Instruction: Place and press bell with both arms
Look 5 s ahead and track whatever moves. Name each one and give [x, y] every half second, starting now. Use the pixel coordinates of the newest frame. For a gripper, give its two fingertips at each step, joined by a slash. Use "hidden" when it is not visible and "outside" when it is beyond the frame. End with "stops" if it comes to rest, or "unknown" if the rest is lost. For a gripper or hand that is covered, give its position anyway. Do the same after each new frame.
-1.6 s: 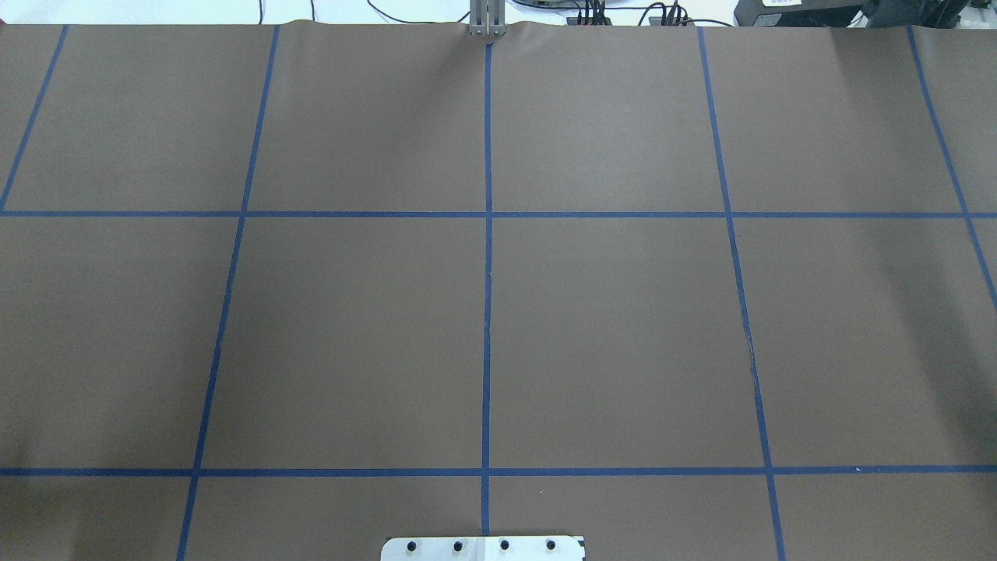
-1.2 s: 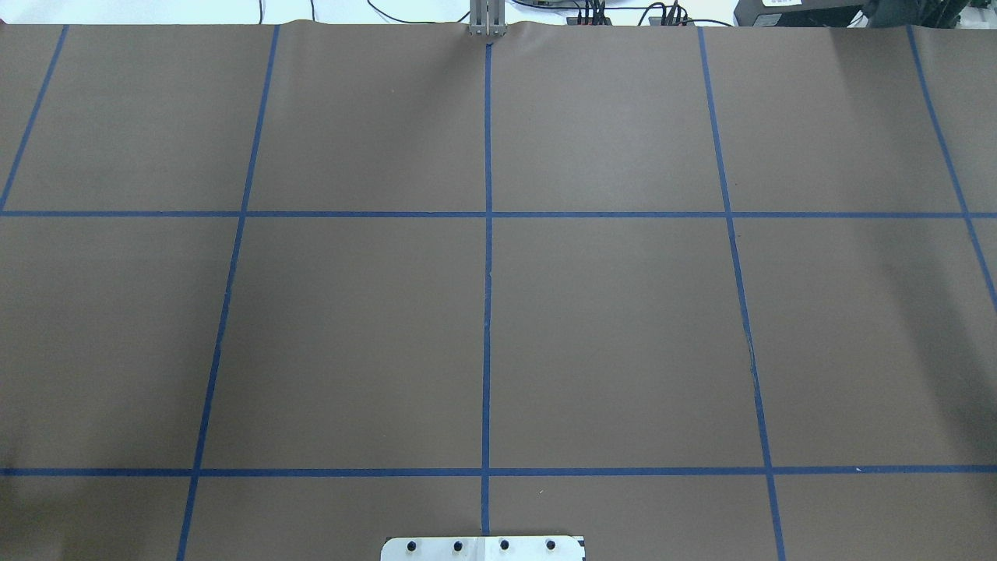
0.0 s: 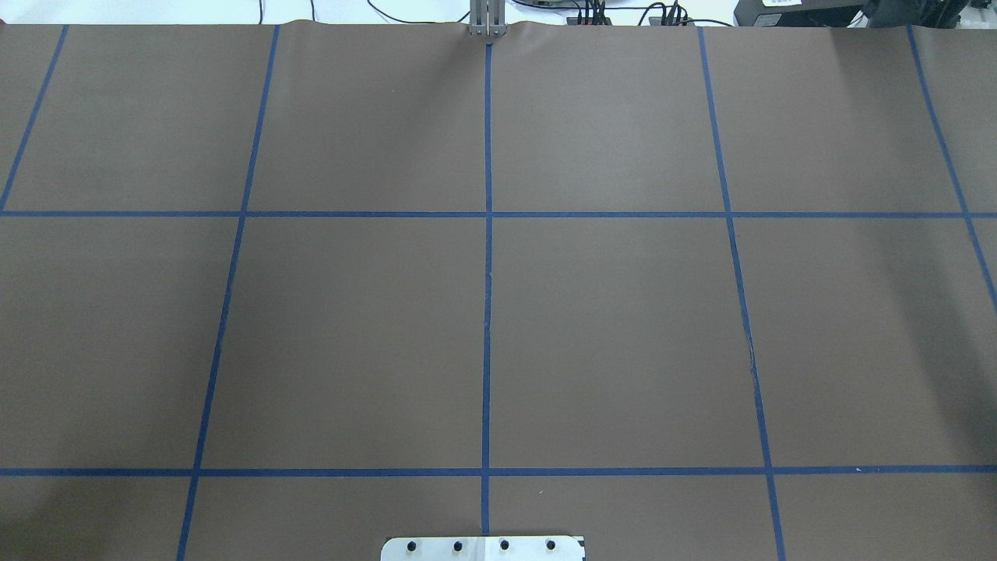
light blue bell: hidden hidden hidden hidden hidden hidden [125, 148] [168, 126] [296, 124] [389, 155] [447, 194]
robot's left gripper: outside outside outside outside outside outside [18, 192]/[75, 184] [164, 106]/[212, 108] [303, 112]/[343, 118] [385, 144]/[424, 151] [433, 182]/[470, 189]

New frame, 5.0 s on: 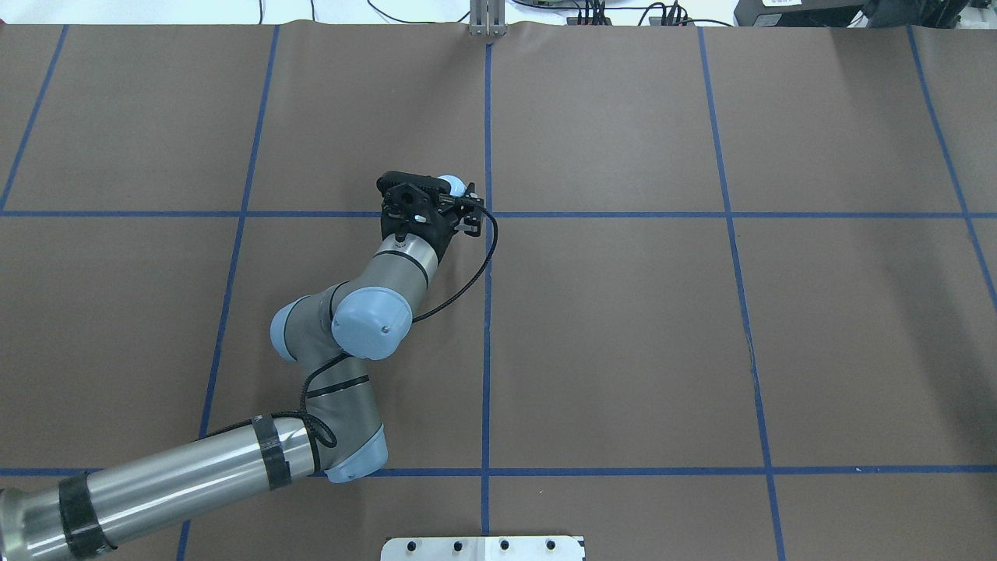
light blue bell: [449, 195] [479, 205] [488, 213] [494, 221] stops
robot's left gripper: [433, 182]/[471, 189] [463, 185]/[500, 194] [470, 190]/[506, 199] [475, 194]/[511, 204] [475, 197]/[513, 208] [474, 194]/[524, 209] [469, 142]/[520, 161] [382, 85]/[431, 105] [223, 68]/[269, 90] [66, 45]/[114, 68] outside
robot's right gripper: outside outside outside outside outside outside outside outside [907, 160]/[965, 156] [771, 150]/[831, 150] [682, 169]/[743, 168]

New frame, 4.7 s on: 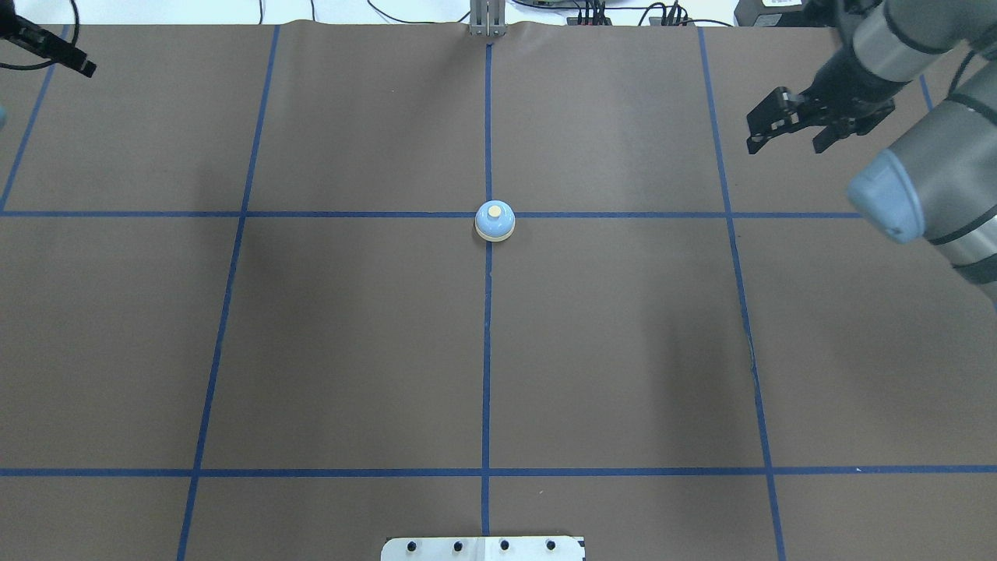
robot's left gripper: outside/[45, 83] outside outside outside stops
robot's right gripper: [720, 160]/[781, 160] [647, 170]/[707, 171] [552, 168]/[603, 175] [514, 185]/[525, 187] [494, 198]/[494, 198] [495, 208]/[495, 208] [494, 209]/[494, 209] [494, 209]/[494, 209] [495, 214]/[495, 214] [496, 215]/[496, 215] [486, 200]/[486, 200]

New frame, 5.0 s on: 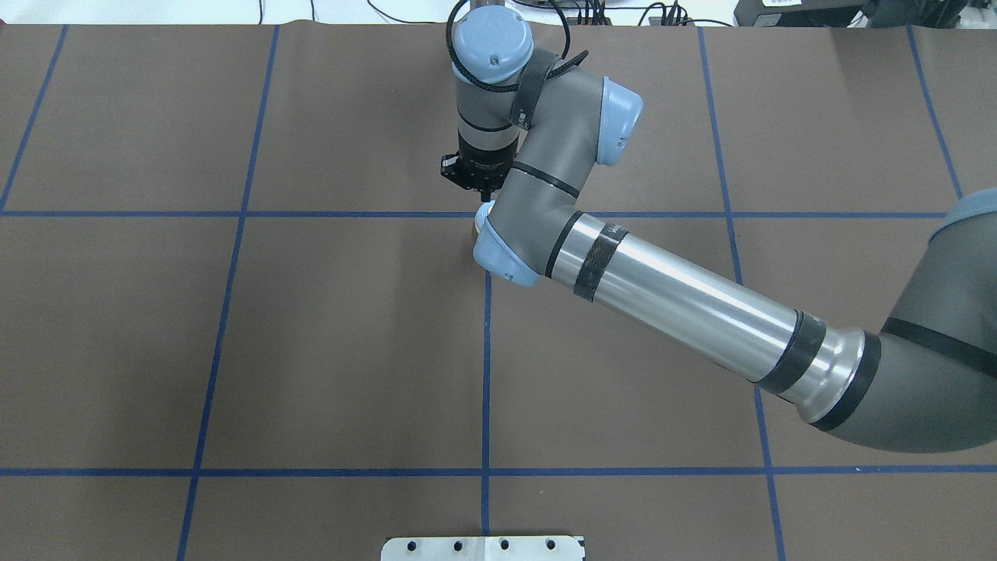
robot's right gripper: [486, 200]/[486, 200] [510, 170]/[533, 172] [687, 162]/[750, 156] [924, 176]/[986, 162] outside outside outside stops

